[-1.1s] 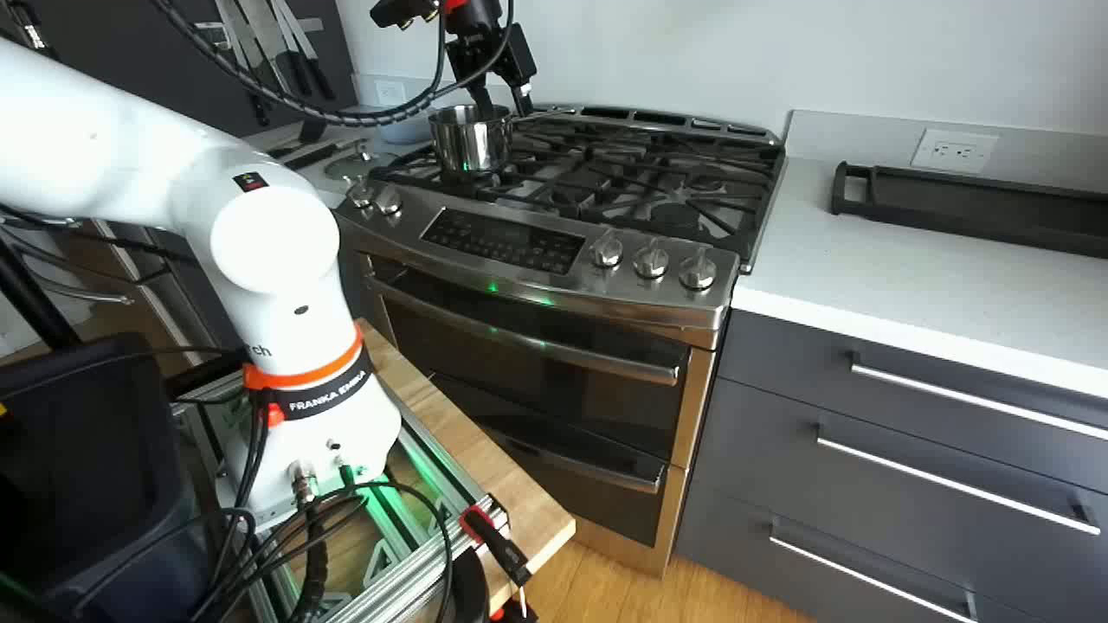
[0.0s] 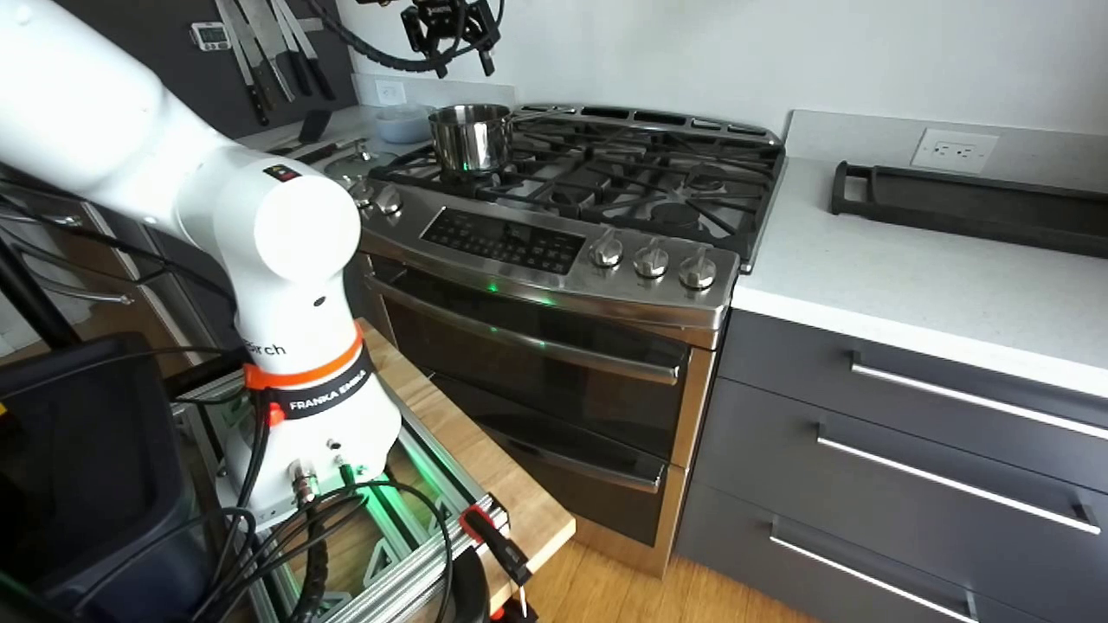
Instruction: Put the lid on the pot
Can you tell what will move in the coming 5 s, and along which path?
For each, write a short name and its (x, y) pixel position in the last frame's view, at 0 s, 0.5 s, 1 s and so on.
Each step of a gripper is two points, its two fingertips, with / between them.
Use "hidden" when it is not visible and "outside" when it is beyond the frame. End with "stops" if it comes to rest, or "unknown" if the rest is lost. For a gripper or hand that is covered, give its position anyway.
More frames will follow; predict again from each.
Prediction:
glass pot lid: (360, 164) (360, 164) (360, 164) (360, 164) (360, 164) (360, 164) (360, 164) (363, 164) (366, 164) (369, 158) (377, 131)
gripper: (491, 75)/(448, 78) (437, 60)/(392, 61) (383, 77)/(337, 75) (372, 88)/(326, 85) (365, 106)/(321, 104) (370, 127)/(328, 130) (380, 134)/(341, 141) (380, 142)/(351, 148) (370, 143)/(363, 145) (371, 143)/(366, 144) (379, 109)/(373, 110)

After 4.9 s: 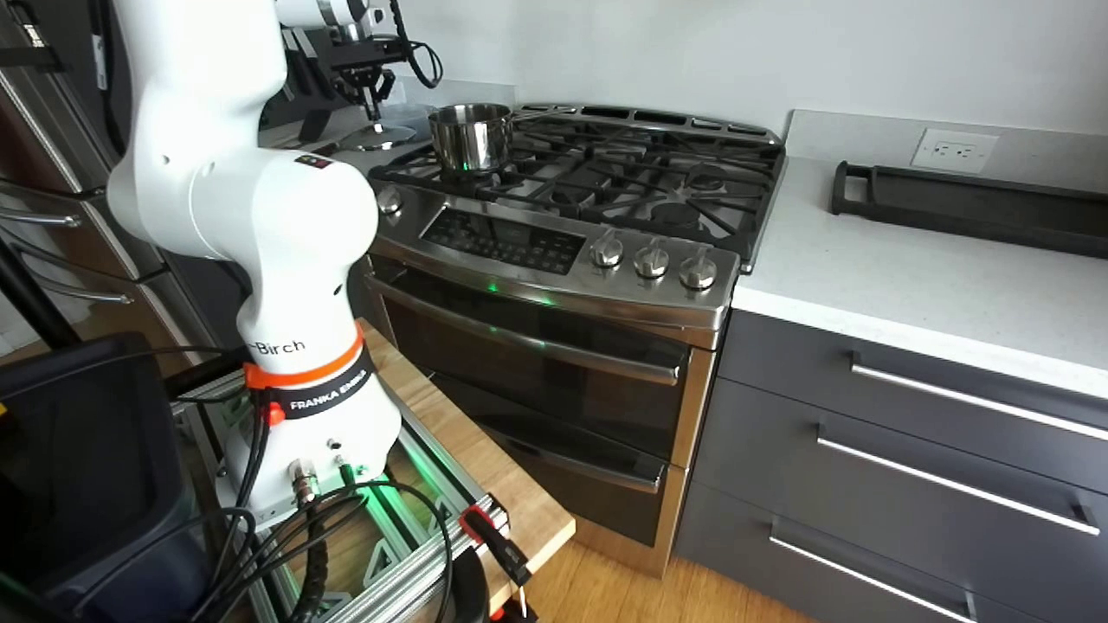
glass pot lid: (376, 137) (385, 93) (413, 79) (425, 80) (451, 81) (462, 88) (469, 94) (470, 101) stops
gripper: (379, 116)/(373, 117) (386, 70)/(380, 71) (418, 55)/(412, 57) (426, 60)/(420, 62) (454, 55)/(448, 57) (463, 63)/(457, 65) (472, 72)/(465, 73) (472, 77)/(466, 78) (473, 85)/(467, 86) (477, 86)/(463, 87) (481, 56)/(443, 61)

